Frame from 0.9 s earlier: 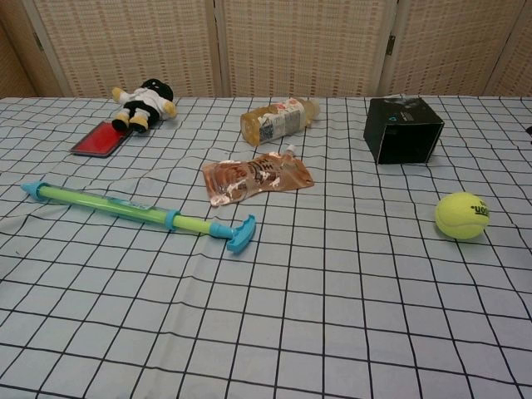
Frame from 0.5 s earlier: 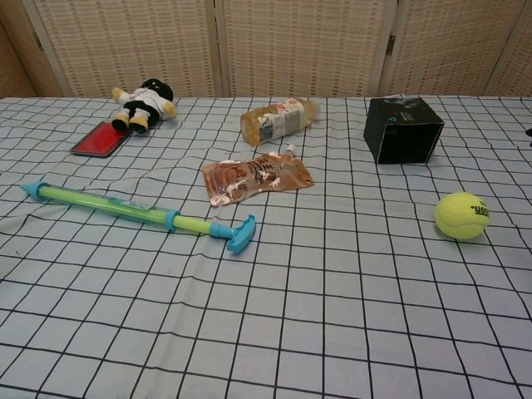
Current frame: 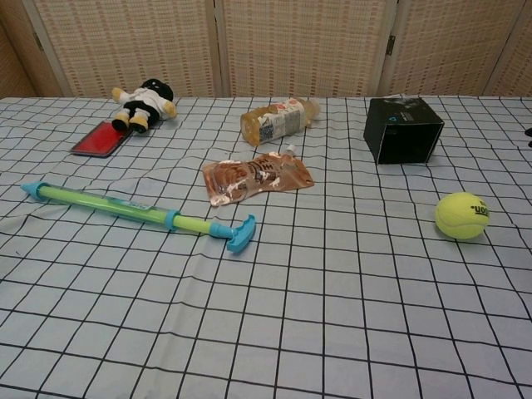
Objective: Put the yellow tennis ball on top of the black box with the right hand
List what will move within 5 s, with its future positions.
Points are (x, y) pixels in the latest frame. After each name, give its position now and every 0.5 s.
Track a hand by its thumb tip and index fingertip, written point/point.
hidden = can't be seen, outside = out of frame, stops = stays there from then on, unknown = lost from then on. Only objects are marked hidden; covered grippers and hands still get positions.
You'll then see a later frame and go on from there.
yellow tennis ball: (461, 215) (461, 215) (461, 215) (461, 215) (461, 215) (461, 215) (460, 214) (455, 210) (448, 200) (437, 187) (430, 180)
right robot hand: (529, 145)/(525, 132) outside outside (530, 269)/(522, 259) (516, 272)/(507, 266) (506, 267)/(497, 262) (495, 265)/(486, 261) (480, 260)/(472, 256) (466, 249)/(458, 245) (453, 237)/(444, 233) (444, 223)/(436, 219)

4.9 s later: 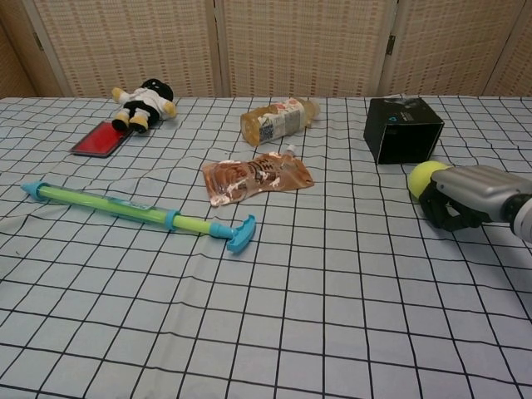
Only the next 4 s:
yellow tennis ball: (431, 181) (428, 174) (419, 166) (409, 159) (401, 150) (397, 143) stops
right robot hand: (444, 225)/(436, 222) (444, 214)/(436, 209) (437, 201)/(429, 197) (430, 191)/(418, 187) (413, 185)/(396, 164) (403, 195)/(389, 148) (401, 195)/(383, 131) (411, 182)/(390, 119) (497, 152)/(503, 122)

